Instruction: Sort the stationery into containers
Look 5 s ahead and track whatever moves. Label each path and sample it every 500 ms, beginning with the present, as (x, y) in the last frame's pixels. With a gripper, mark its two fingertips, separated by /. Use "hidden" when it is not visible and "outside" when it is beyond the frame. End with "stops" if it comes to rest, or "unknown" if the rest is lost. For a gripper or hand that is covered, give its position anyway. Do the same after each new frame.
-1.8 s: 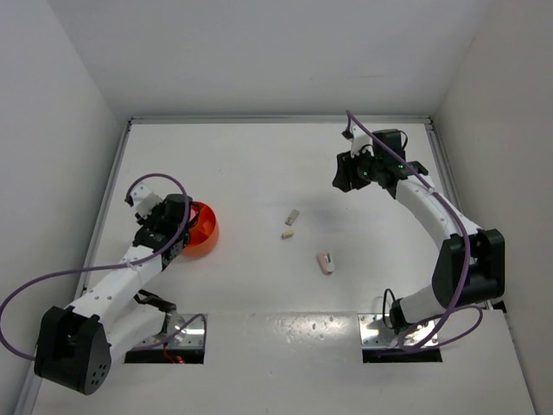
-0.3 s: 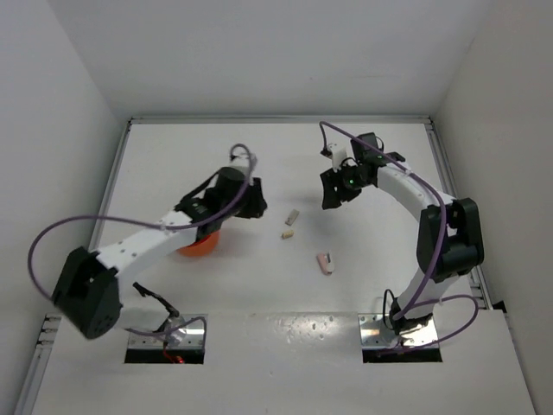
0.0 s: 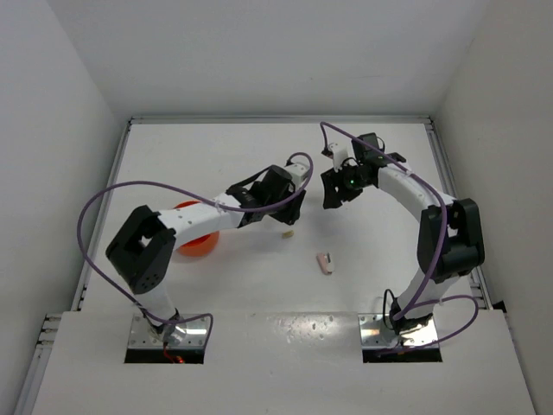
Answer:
robot's left gripper: (288, 209)/(298, 215) (285, 218)/(295, 228) (286, 231)/(293, 239) (285, 224)/(288, 226) (210, 227)/(214, 224) (189, 244)/(191, 241) (184, 243)/(186, 239) (186, 236)/(187, 233) (184, 241)/(187, 231) (237, 218)/(246, 213) (296, 213)/(309, 218)
robot's right gripper: (325, 206)/(336, 199) (331, 199)/(331, 199) (333, 198)/(333, 198) (334, 198)/(335, 198) (333, 200)/(335, 198) (333, 198)/(335, 196) (333, 198)/(335, 196) (334, 197)/(336, 195) (334, 197)/(336, 195) (330, 199)/(342, 191) (337, 226)/(352, 209)

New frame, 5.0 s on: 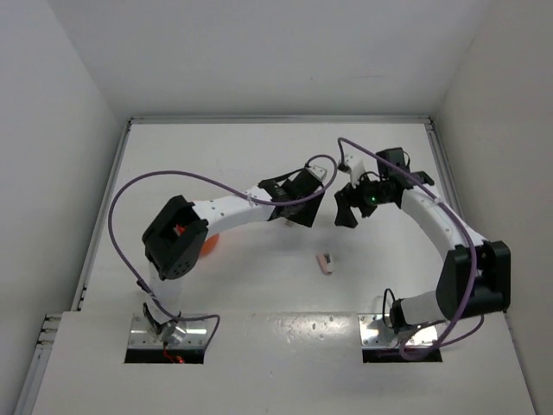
grey rectangular eraser: (292, 217) (292, 217) (292, 217) (292, 217) (292, 217) hidden hidden (217, 218) (199, 241) (192, 239) hidden
robot's left gripper: (296, 213)/(310, 219) (248, 183)/(268, 185) (201, 191)/(222, 192) (189, 196)/(210, 196) (181, 200)/(203, 199) (179, 202)/(200, 202) (175, 205)/(196, 204) (161, 208)/(181, 205) (157, 214)/(177, 211) (149, 218)/(170, 214) (147, 221)/(169, 217)
robot's right gripper: (336, 222)/(351, 206) (326, 247)/(333, 239) (300, 222)/(303, 206) (302, 213)/(294, 204) (303, 221)/(294, 214) (298, 221)/(289, 213) (286, 218)/(285, 217) (224, 217)/(223, 216) (205, 241)/(205, 240) (197, 238)/(197, 236) (196, 237)/(195, 234)

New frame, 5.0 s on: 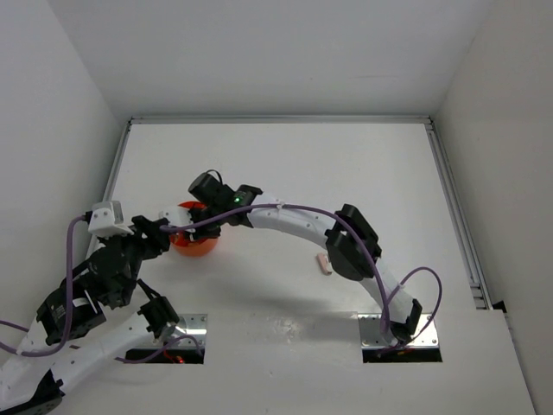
pink and white mini stapler: (326, 264) (326, 264) (326, 264) (326, 264) (326, 264) (326, 264) (325, 260) (262, 198) (220, 192) (206, 209) (208, 216)
robot's left gripper: (147, 221)/(169, 217) (147, 221)/(168, 216) (161, 213)/(181, 211) (168, 212)/(189, 211) stops
robot's right gripper: (196, 239)/(195, 233) (197, 237)/(197, 237) (288, 228)/(295, 219) (316, 238)/(334, 228) (314, 253)/(331, 244) (320, 265)/(338, 256) (324, 261)/(330, 257) (260, 196)/(266, 192) (215, 195)/(215, 191) (203, 211)/(202, 206) (207, 219)/(204, 209)

